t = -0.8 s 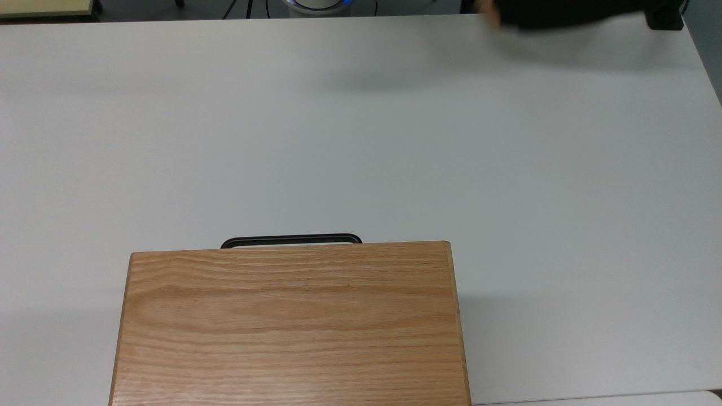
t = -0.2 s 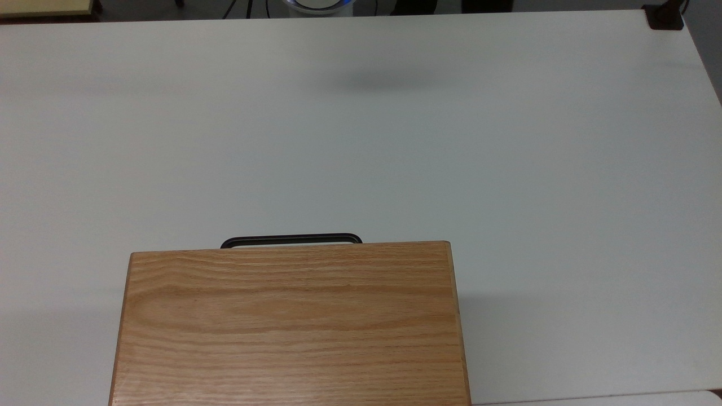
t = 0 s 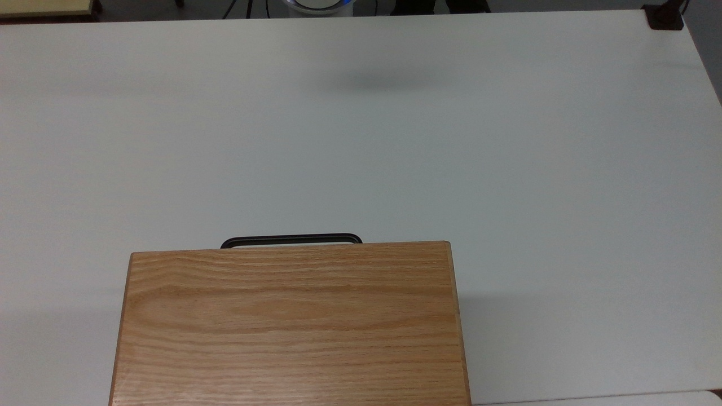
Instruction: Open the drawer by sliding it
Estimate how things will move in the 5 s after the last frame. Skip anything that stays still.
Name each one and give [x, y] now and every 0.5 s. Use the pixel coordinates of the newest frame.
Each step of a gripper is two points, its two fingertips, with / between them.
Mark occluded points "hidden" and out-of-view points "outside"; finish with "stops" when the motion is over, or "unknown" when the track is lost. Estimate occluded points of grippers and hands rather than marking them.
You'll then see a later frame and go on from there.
wooden drawer with black handle: [292, 350] [292, 350] [292, 350] [292, 350] [292, 350] [292, 350] [292, 350] [292, 350] [292, 350] [292, 347] [295, 296]
gripper: outside outside [289, 7]/[354, 12] [319, 81]/[356, 107] [328, 176]/[335, 186] [291, 230]/[294, 241] [281, 237]/[282, 249] [258, 234]/[259, 246] [261, 234]/[263, 246] [271, 239]/[271, 245] [274, 194]/[276, 199]

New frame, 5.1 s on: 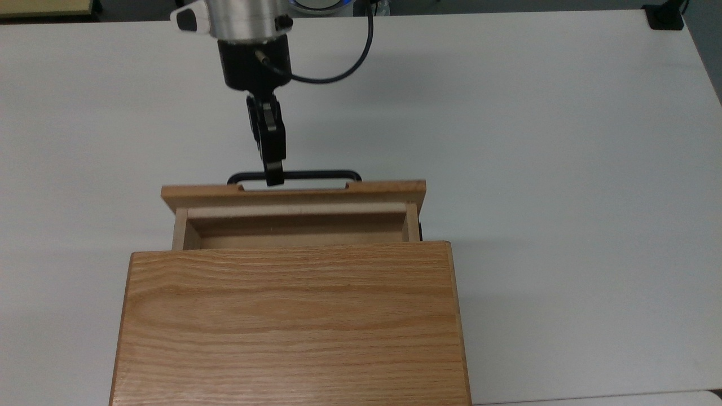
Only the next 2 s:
wooden drawer with black handle: [296, 283] [299, 213] [302, 180] [303, 166] [303, 166]
gripper: [275, 178]/[277, 184] [280, 111]/[284, 118] [294, 70]/[300, 79] [291, 18]/[320, 46] outside

